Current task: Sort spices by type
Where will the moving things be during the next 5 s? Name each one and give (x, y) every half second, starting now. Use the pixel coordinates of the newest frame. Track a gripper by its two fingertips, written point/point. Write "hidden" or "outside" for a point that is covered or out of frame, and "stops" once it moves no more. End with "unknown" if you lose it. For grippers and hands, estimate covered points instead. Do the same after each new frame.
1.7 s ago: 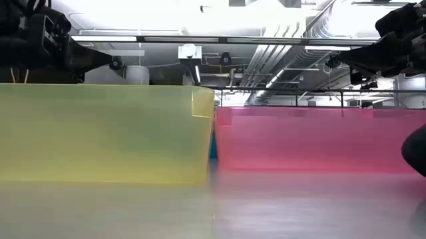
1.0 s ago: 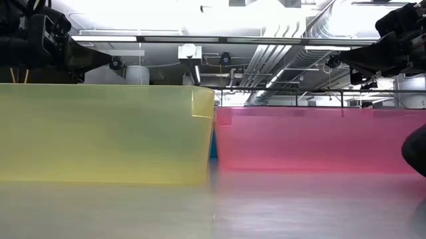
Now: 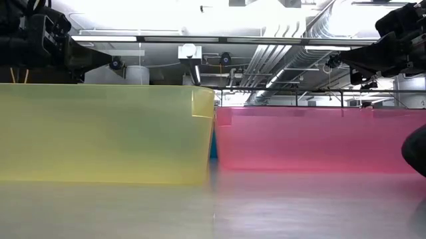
robot's right gripper: (339, 58)/(339, 58) (339, 58)/(339, 58) (339, 58)/(339, 58) (339, 58)/(339, 58) (339, 58)/(339, 58) (339, 58)/(339, 58) (339, 58)/(339, 58) (339, 58)/(339, 58) (341, 22)/(341, 22) (316, 9)/(316, 9) (317, 74)/(330, 75)

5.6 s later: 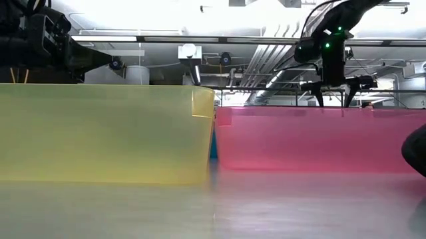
glass spice jar with metal lid: hidden hidden hidden hidden (306, 57) (324, 75) (334, 103) (331, 113) (333, 119) (337, 128) (337, 124)
robot's right gripper: (324, 114)/(345, 112) (324, 123)/(345, 122) (322, 131)/(342, 130) (331, 135)/(345, 132) (295, 80)/(306, 83) (346, 57)/(347, 66) (339, 108)/(333, 110) (338, 109)/(326, 111) (339, 114)/(322, 116) (340, 120)/(328, 121) (342, 114)/(328, 116)

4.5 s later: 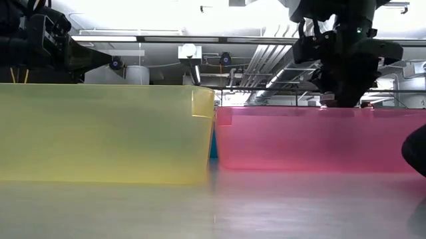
glass spice jar with metal lid: (337, 128) (337, 124) (344, 125) (341, 116) (338, 124) (337, 127) stops
robot's right gripper: (340, 120)/(328, 121) (342, 114)/(328, 116) (355, 115)/(341, 117) (347, 105)/(330, 107) (347, 117)/(331, 118) (339, 117)/(326, 117) (341, 117)/(330, 118) (342, 117)/(330, 118) (348, 113)/(330, 115) (338, 66)/(328, 76) (405, 32)/(411, 50)

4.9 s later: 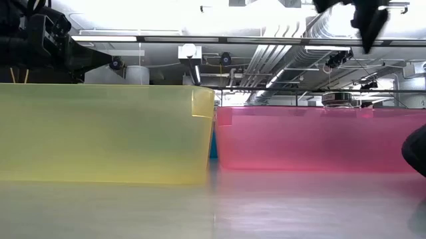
small brown spice bottle: hidden hidden hidden hidden hidden (332, 25) (266, 72) (213, 110) hidden hidden hidden
robot's right gripper: (366, 38)/(371, 54) outside outside outside outside outside (195, 59)/(207, 68) (205, 115)/(216, 116) (232, 118)/(240, 116) (238, 117)/(246, 116) (231, 118)/(241, 116)

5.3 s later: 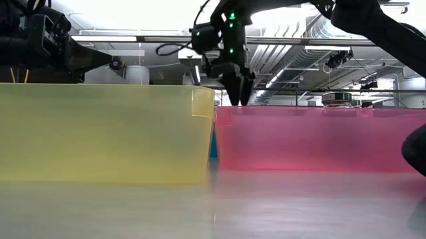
robot's left gripper: (111, 58)/(111, 58) (111, 58)/(111, 58) (111, 58)/(111, 58) (107, 21)/(107, 21) (123, 18)/(123, 18) outside outside outside outside (29, 41)/(29, 41) outside
robot's right gripper: (236, 109)/(245, 108) (235, 61)/(245, 66) (347, 48)/(359, 56) (361, 39)/(378, 60) (358, 47)/(364, 66) (354, 48)/(361, 66) (348, 50)/(354, 66) (348, 50)/(354, 66) (346, 50)/(352, 66) (344, 50)/(352, 66) (337, 52)/(347, 66)

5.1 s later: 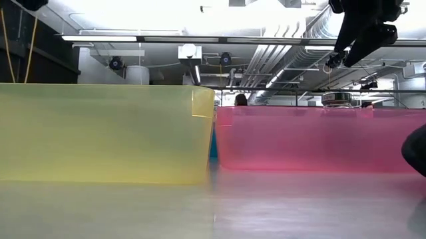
red spice jar: hidden hidden hidden hidden hidden (90, 21) (132, 77) (140, 115) hidden hidden hidden
robot's left gripper: outside outside outside outside outside (75, 28)/(78, 13) (146, 80)/(129, 77) (151, 105)/(142, 104) (153, 105)/(141, 104) (153, 67)/(150, 64) (108, 90)/(108, 90)
robot's right gripper: (336, 53)/(346, 67) (333, 55)/(344, 68) (333, 55)/(343, 68) (333, 55)/(343, 68) (333, 55)/(344, 68) (333, 55)/(345, 68) (332, 55)/(344, 68) (330, 55)/(343, 68) (330, 55)/(343, 68) (330, 55)/(343, 68) (317, 52)/(333, 67)

